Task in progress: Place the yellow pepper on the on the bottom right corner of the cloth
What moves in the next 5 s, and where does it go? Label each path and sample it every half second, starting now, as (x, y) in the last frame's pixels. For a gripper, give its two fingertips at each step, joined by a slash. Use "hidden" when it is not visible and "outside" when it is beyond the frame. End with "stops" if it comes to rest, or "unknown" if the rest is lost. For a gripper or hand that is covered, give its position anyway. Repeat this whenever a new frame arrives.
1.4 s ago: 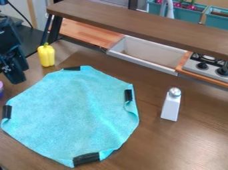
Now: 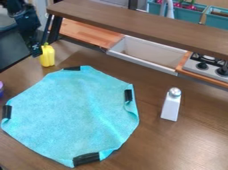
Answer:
yellow bell pepper: (46, 55) (46, 55) (46, 55) (46, 55) (46, 56) (48, 58) (48, 60) (50, 63) (52, 65) (52, 83) (49, 101)
black robot gripper: (37, 56)/(32, 48) (44, 50)/(36, 40) (48, 47)/(37, 37) (51, 50)/(41, 42) (50, 48)/(44, 45) (49, 48)/(44, 46) (49, 49)/(43, 47) (51, 51)/(45, 49) (55, 53)/(47, 51) (53, 71)/(54, 68) (49, 91)/(56, 87)

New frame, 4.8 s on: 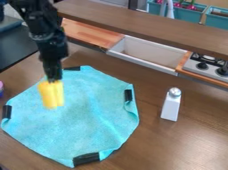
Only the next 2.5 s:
yellow bell pepper: (51, 94) (46, 111) (48, 125) (55, 132) (64, 134) (71, 136)
black robot gripper: (52, 82)/(58, 79) (47, 103)/(55, 98) (49, 121)/(59, 114) (60, 130)/(69, 123) (77, 131)/(86, 128) (90, 132)/(98, 132)

